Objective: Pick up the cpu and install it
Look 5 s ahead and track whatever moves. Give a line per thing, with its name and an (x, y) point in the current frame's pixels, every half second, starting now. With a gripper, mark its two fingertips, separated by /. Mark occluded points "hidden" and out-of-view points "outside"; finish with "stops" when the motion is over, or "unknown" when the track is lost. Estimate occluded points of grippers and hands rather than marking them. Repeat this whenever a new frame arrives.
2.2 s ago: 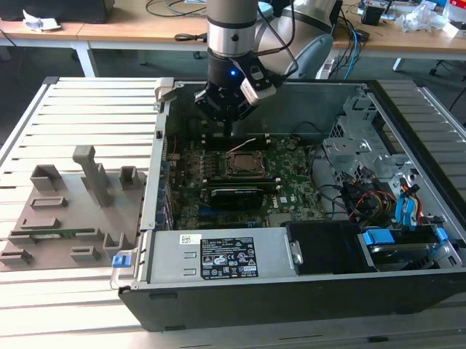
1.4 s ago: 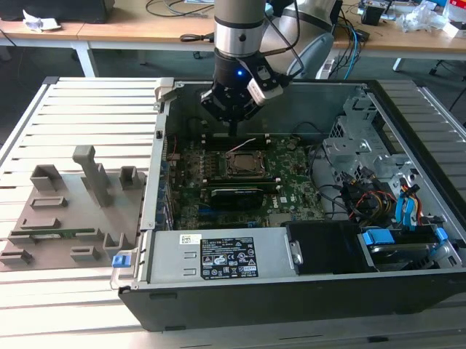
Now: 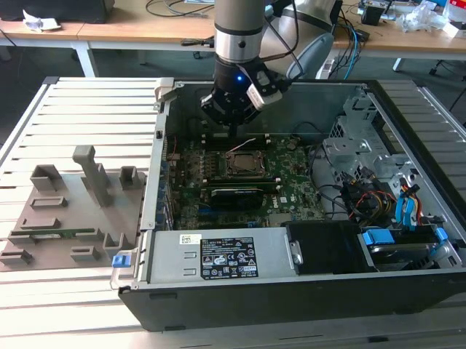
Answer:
gripper: (232, 142)/(231, 142) (232, 144)/(231, 144) (232, 145)/(231, 145) (231, 147)/(231, 147) (231, 148)/(231, 148) (231, 147)/(231, 147) (231, 147)/(231, 147) (235, 149)/(235, 149) (242, 151)/(242, 151) (247, 152)/(247, 152) (249, 153)/(249, 153)

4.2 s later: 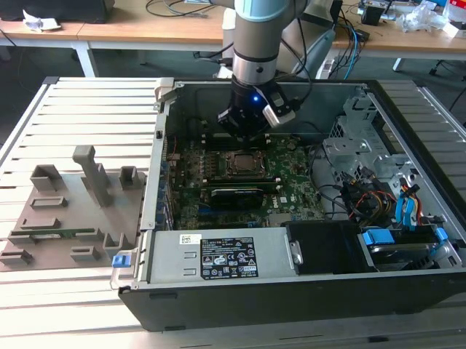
gripper: (245, 152)/(245, 152) (248, 153)/(248, 153) (249, 154)/(249, 154) (250, 154)/(250, 154) (250, 151)/(250, 151) (251, 154)/(251, 154) (252, 162)/(252, 162) (253, 163)/(253, 163) (254, 164)/(254, 164) (255, 161)/(254, 162) (256, 158)/(255, 158)

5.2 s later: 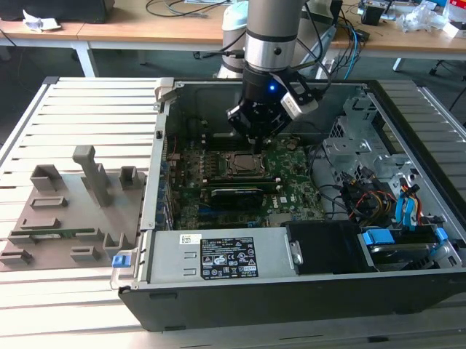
gripper: (256, 156)/(256, 156) (256, 156)/(256, 156) (256, 156)/(256, 156) (256, 158)/(256, 158) (257, 162)/(257, 162) (257, 166)/(257, 166) (258, 170)/(258, 170) (256, 168)/(256, 168) (255, 170)/(255, 170) stops

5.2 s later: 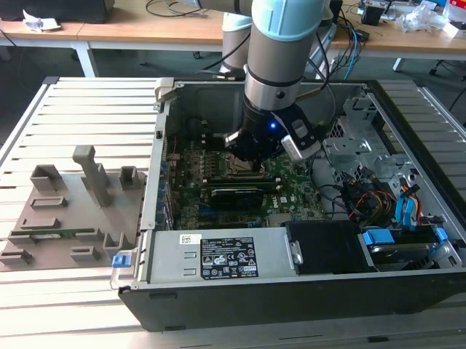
gripper: (254, 173)/(254, 173) (254, 175)/(253, 175) (252, 178)/(252, 178) (249, 179)/(248, 179) (247, 179)/(246, 179) (247, 175)/(247, 175) (247, 174)/(247, 174) (241, 176)/(241, 176) (228, 181)/(227, 181) (223, 182)/(223, 182) (223, 179)/(223, 179)

